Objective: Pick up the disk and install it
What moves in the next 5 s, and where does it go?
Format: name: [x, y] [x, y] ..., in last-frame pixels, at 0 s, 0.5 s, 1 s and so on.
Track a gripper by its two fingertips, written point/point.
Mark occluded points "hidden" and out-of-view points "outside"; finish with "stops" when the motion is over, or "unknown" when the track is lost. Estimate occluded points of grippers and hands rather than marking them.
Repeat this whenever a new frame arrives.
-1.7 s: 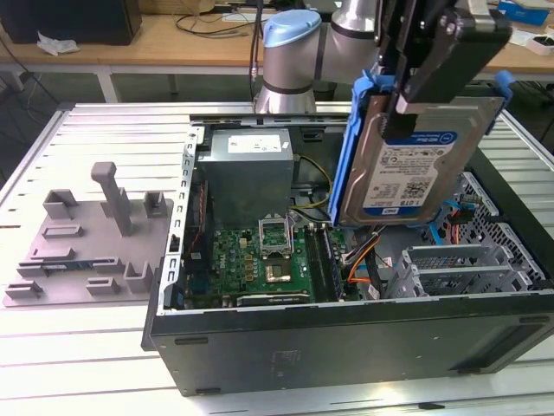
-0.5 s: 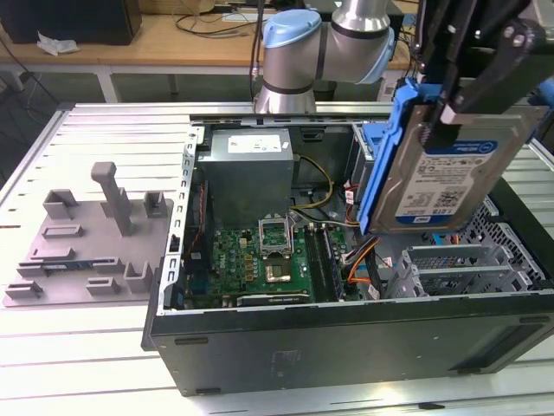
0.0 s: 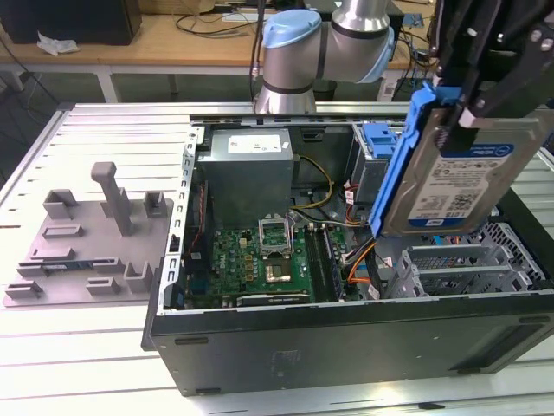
hard disk in blue caddy: [461, 167] [484, 171] [505, 173] [524, 175] [524, 175] [524, 175] [522, 177] [520, 177] [518, 177] [516, 177] [514, 179]
gripper: [437, 134]/[450, 155] [463, 138]/[477, 159] [487, 140]/[503, 161] [504, 140]/[521, 161] [504, 140]/[521, 161] [504, 140]/[521, 161] [502, 142]/[519, 163] [499, 143]/[515, 164] [497, 143]/[513, 164] [494, 144]/[510, 164] [492, 146]/[507, 166]

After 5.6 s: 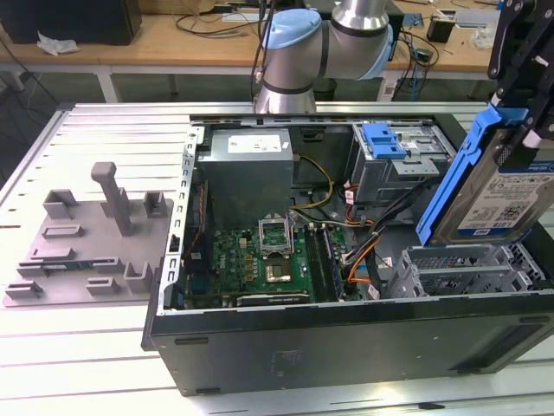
hard disk in blue caddy: [512, 181] [511, 185] [509, 189] [507, 193] [505, 196] [504, 198] [503, 200] [502, 202] stops
gripper: [490, 148]/[506, 169] [490, 150]/[505, 171] [489, 152]/[504, 173] [488, 156]/[503, 176] [483, 165]/[497, 186] [481, 167]/[495, 188] [480, 170]/[494, 190] [479, 170]/[493, 191] stops

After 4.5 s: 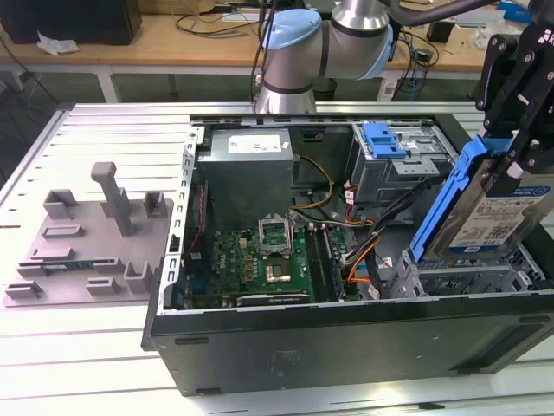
hard disk in blue caddy: [501, 204] [500, 205] [498, 207] [496, 211] [494, 213] [492, 216] [490, 219] [488, 221] [486, 223] [485, 225] [483, 228]
gripper: [479, 173]/[493, 193] [479, 174]/[492, 195] [477, 176]/[491, 197] [475, 179]/[489, 200] [474, 182]/[487, 203] [472, 185]/[485, 206] [470, 188]/[483, 209] [469, 190]/[481, 211] [467, 193]/[479, 214] [466, 195]/[478, 216] [464, 197]/[476, 218]

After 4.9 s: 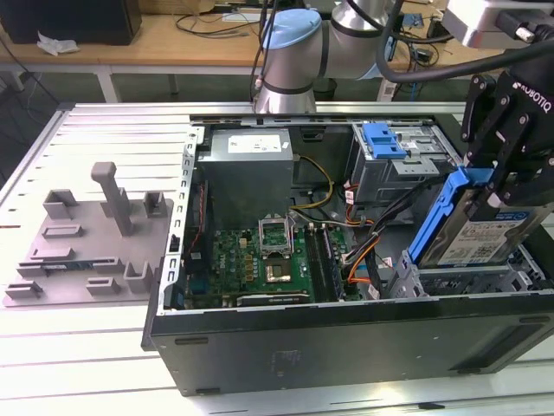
hard disk in blue caddy: [483, 227] [481, 230] [479, 233] [477, 235] [475, 237] [456, 262] [436, 286] stops
gripper: [465, 197]/[476, 218] [463, 199]/[475, 220] [461, 202]/[473, 223] [459, 205]/[471, 226] [458, 208]/[469, 228] [456, 202]/[473, 233] [456, 202]/[473, 233] [456, 202]/[473, 233] [456, 202]/[473, 233] [456, 203]/[473, 232] [452, 198]/[471, 225]

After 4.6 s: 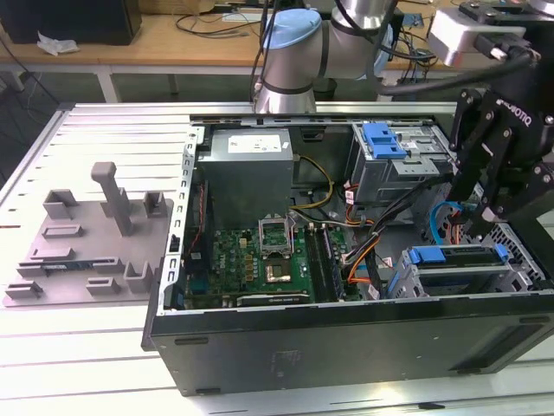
gripper: [455, 203]/[473, 232] [451, 196]/[470, 221] [449, 192]/[469, 213] [451, 190]/[472, 208] [462, 192]/[486, 207] [468, 191]/[494, 205] [466, 182]/[485, 190] [463, 173]/[481, 180] [469, 168]/[488, 174] [480, 171]/[498, 178] [482, 176]/[500, 183]

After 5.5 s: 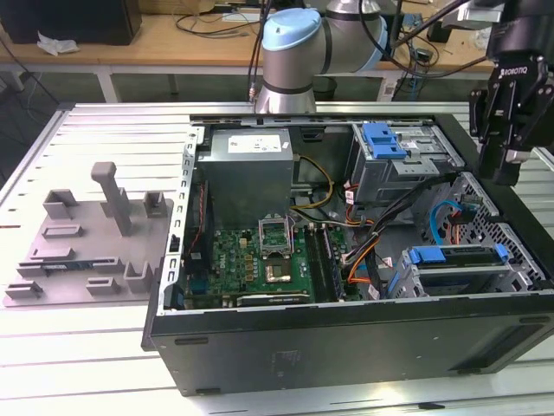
gripper: [485, 180]/[501, 187] [479, 177]/[495, 184] [472, 172]/[486, 178] [468, 178]/[482, 183] [463, 180]/[475, 186] [463, 181]/[474, 187] [462, 181]/[474, 187] [467, 182]/[478, 188] [466, 184]/[477, 190] [470, 190]/[481, 196] [469, 193]/[480, 199]

